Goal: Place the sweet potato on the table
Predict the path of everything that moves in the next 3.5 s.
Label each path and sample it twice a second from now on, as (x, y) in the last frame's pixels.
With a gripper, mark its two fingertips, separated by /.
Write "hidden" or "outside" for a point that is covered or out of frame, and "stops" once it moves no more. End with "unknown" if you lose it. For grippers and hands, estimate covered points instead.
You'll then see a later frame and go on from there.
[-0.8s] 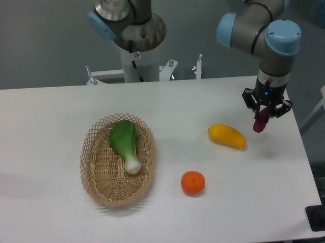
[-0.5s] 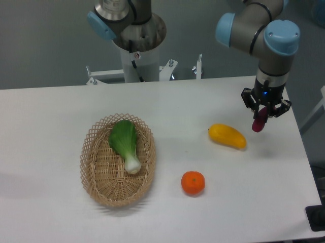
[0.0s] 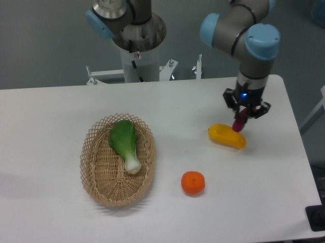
purple sweet potato: (241, 120) (209, 118) (182, 119) (171, 120) stops
gripper: (250, 119)/(246, 118) (208, 118)/(205, 116) (184, 117)/(181, 115) (177, 124)/(162, 110) (188, 126)/(169, 110) (231, 121)/(209, 107) (267, 118)/(241, 105) (290, 123)/(262, 111)

